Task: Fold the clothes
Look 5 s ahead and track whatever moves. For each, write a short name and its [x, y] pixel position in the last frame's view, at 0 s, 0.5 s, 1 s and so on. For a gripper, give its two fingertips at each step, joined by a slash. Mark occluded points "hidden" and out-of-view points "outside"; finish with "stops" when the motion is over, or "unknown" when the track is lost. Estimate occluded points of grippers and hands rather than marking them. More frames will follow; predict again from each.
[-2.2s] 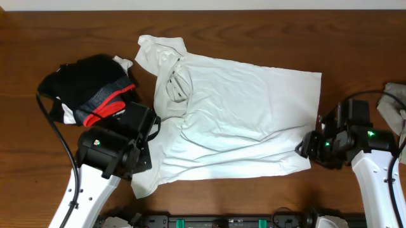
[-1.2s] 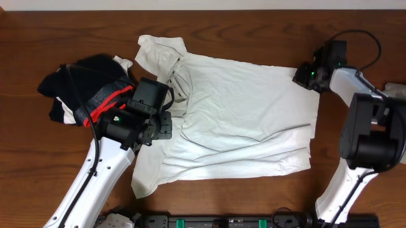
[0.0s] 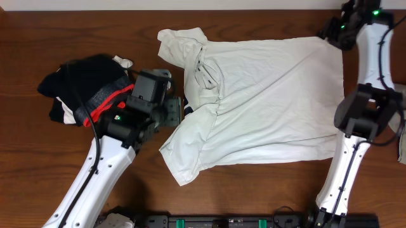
white T-shirt: [252, 103] [252, 103] [252, 103] [252, 103] [250, 103] [248, 103] [245, 102] stops
robot's left gripper: [160, 105]/[179, 106] [184, 119]/[199, 125] [186, 121]/[199, 130] [182, 117]/[196, 127] [191, 124]/[193, 126] [167, 125]/[168, 125] [138, 135]/[139, 135] [136, 125]/[150, 125] [181, 102]/[192, 108] [182, 99]/[183, 99] [164, 96]/[167, 98]
robot's right gripper: [318, 34]/[330, 41] [341, 11]/[358, 19] [301, 61]/[319, 66] [282, 113]/[292, 116] [282, 115]/[292, 117] [282, 115]/[292, 118] stops

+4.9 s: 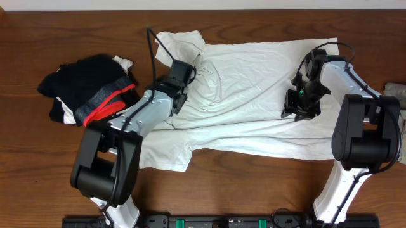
robot's left gripper: [166, 95]/[166, 95] [179, 95]/[188, 101] [183, 101]/[191, 107] [175, 96]/[175, 96] [185, 98]/[192, 105] [187, 99]/[195, 106] [180, 97]/[181, 98] [152, 87]/[153, 87] [134, 90]/[135, 90] [148, 59]/[166, 65] [162, 64]/[180, 70]
robot's right gripper: [283, 117]/[294, 120] [283, 117]/[295, 120] [283, 117]/[295, 120] [283, 118]/[295, 121] [283, 118]/[295, 121] [283, 118]/[295, 121] [283, 118]/[295, 121] [284, 119]/[296, 122] [285, 120]/[297, 123] [296, 95]/[305, 98] [301, 65]/[302, 65]

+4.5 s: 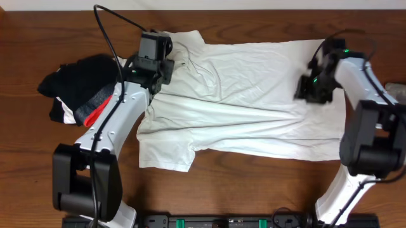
robot's left gripper: [148, 59]/[166, 65] [162, 64]/[180, 70] [166, 62]/[183, 68] [184, 61]/[201, 69] [190, 64]/[205, 71] [180, 61]/[181, 61] [183, 57]/[199, 63] [191, 52]/[208, 59] [190, 56]/[197, 59] [170, 58]/[170, 59] [188, 52]/[201, 58]
robot's right gripper: [296, 95]/[305, 98] [301, 65]/[302, 65] [309, 70]/[309, 70] [316, 72]/[316, 72] [316, 72]/[316, 72] [316, 73]/[316, 73] [316, 73]/[316, 73] [315, 74]/[315, 74] [315, 75]/[315, 75] stops

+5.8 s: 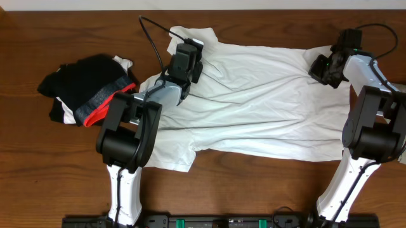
white T-shirt: [244, 101] [243, 101] [242, 101] [242, 101] [242, 101] [240, 101] [239, 100] [239, 100] [241, 98] [245, 95] [249, 91]
robot's left gripper: [188, 57]/[189, 58] [158, 60]/[161, 61] [150, 49]/[165, 52] [164, 43]/[178, 45] [172, 48]/[173, 48] [138, 42]/[139, 42] [123, 50]/[141, 47] [128, 46]/[151, 44] [149, 69]/[169, 70] stops
robot's right gripper: [313, 78]/[314, 78] [313, 79]/[314, 79] [313, 79]/[315, 81] [312, 80]/[316, 82] [312, 80]/[316, 82] [312, 80]/[316, 82] [309, 77]/[317, 81] [309, 65]/[309, 65] [265, 61]/[265, 61] [273, 47]/[273, 47] [277, 40]/[287, 42]

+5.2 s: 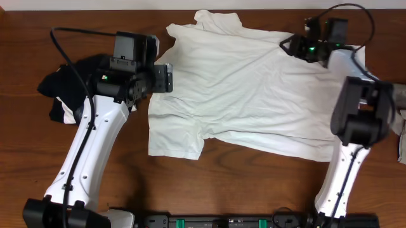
white T-shirt: [250, 90] [250, 90] [250, 90] [250, 90] [240, 102] stops
robot's left gripper: [146, 76]/[171, 77] [142, 114]/[161, 113] [140, 143]/[161, 138] [146, 145]/[159, 141] [142, 170]/[142, 169] [139, 168]/[141, 167] stops
robot's right gripper: [283, 44]/[292, 48] [327, 26]/[345, 30] [325, 84]/[345, 92] [315, 100]/[334, 107] [305, 124]/[322, 132] [304, 150]/[321, 159] [299, 164]/[316, 176] [302, 167]/[321, 185] [317, 163]/[335, 183] [317, 160]/[329, 174] [327, 173]/[327, 173]

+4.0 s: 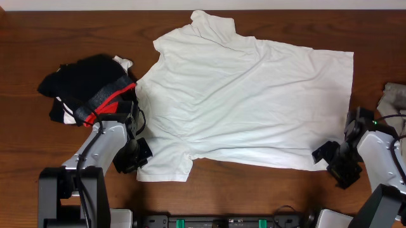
robot's left gripper: [139, 166]/[142, 165] [139, 166]/[142, 165] [140, 167]/[144, 165] [142, 171]/[144, 170] [144, 154]/[146, 153] [144, 153]/[146, 152] [144, 152]/[146, 152] [144, 151]/[147, 150] [144, 151]/[147, 150] [142, 158]/[148, 156] [143, 177]/[158, 168]
robot's right gripper: [317, 163]/[335, 183] [317, 160]/[329, 174] [327, 173]/[327, 173] [339, 155]/[342, 158] [324, 162]/[334, 171] [320, 166]/[328, 176] [316, 164]/[325, 172] [324, 159]/[337, 171] [327, 166]/[333, 172] [341, 165]/[341, 165] [342, 162]/[342, 162]

